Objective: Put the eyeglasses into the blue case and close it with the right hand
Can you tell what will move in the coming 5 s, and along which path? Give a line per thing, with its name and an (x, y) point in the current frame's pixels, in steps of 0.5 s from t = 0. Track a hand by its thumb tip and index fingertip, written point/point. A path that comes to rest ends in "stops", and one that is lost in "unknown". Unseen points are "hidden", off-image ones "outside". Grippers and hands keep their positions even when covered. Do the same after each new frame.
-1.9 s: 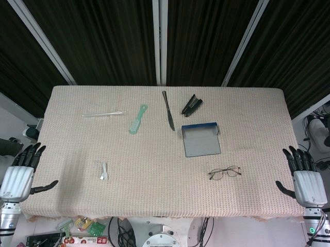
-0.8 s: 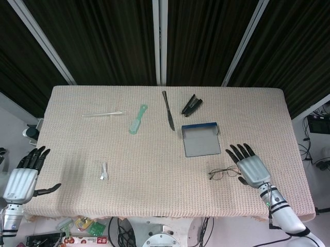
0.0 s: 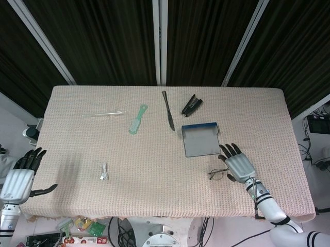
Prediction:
wire-frame eyeglasses: (225, 173) (225, 173) (225, 172) (224, 169) (219, 159) (210, 149) (205, 141) (202, 137) (200, 136) stops
left robot hand: (57, 185)/(46, 150) (56, 185)/(45, 151) (56, 185)/(45, 151) (55, 185)/(44, 151) (53, 185)/(42, 152) (49, 186)/(37, 153) (46, 186)/(33, 153) (45, 186)/(32, 153) stops
right robot hand: (227, 174)/(219, 157) (225, 172)/(221, 163) (224, 170)/(222, 168) (223, 167)/(222, 166) (218, 159)/(218, 158) (209, 149)/(208, 147) (204, 141)/(204, 139) (201, 137)/(202, 136) (200, 136)/(200, 135) (199, 136)/(200, 134) (199, 136)/(197, 132)

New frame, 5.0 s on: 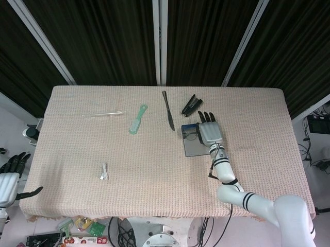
left robot hand: (43, 187)/(30, 154) (43, 187)/(31, 154) (44, 188)/(32, 155) (44, 188)/(32, 155) (43, 189)/(31, 155) (41, 189)/(30, 155) (40, 189)/(28, 156) (39, 189)/(27, 156) (38, 189)/(26, 157) stops
right robot hand: (199, 136)/(197, 132) (201, 137)/(196, 125) (204, 141)/(196, 127) (208, 145)/(200, 134) (206, 145)/(198, 134) (205, 145)/(197, 132) (205, 144)/(197, 132) (204, 144)/(196, 132) (203, 143)/(196, 132) (202, 142)/(195, 131) (201, 142)/(195, 129)

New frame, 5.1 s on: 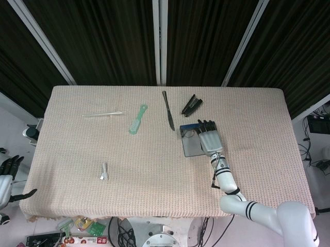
wire-frame eyeglasses: (196, 132) (196, 132) (196, 132) (196, 132) (195, 131) (194, 127) (194, 127) (193, 130) (192, 137) (190, 141) (186, 140)
blue glasses case: (200, 139) (199, 139) (199, 139) (199, 139) (199, 138) (196, 133) (196, 132) (195, 132) (192, 136) (191, 139) (187, 139)
right robot hand: (201, 142)/(194, 129) (201, 144)/(193, 129) (211, 156)/(202, 132) (207, 155)/(198, 131) (205, 153)/(196, 132) (202, 148)/(193, 131) (201, 145)/(195, 135) (200, 143)/(196, 137) (201, 143)/(198, 138) (200, 144)/(197, 139) (194, 143)/(192, 136)

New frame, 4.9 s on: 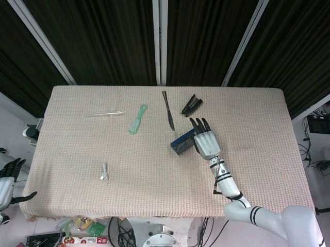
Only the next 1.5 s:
wire-frame eyeglasses: (187, 140) (183, 139) (180, 138) (180, 138)
blue glasses case: (188, 139) (183, 138) stops
right robot hand: (195, 144)/(193, 137) (190, 143)/(187, 134) (185, 142)/(175, 119) (184, 138)/(175, 115)

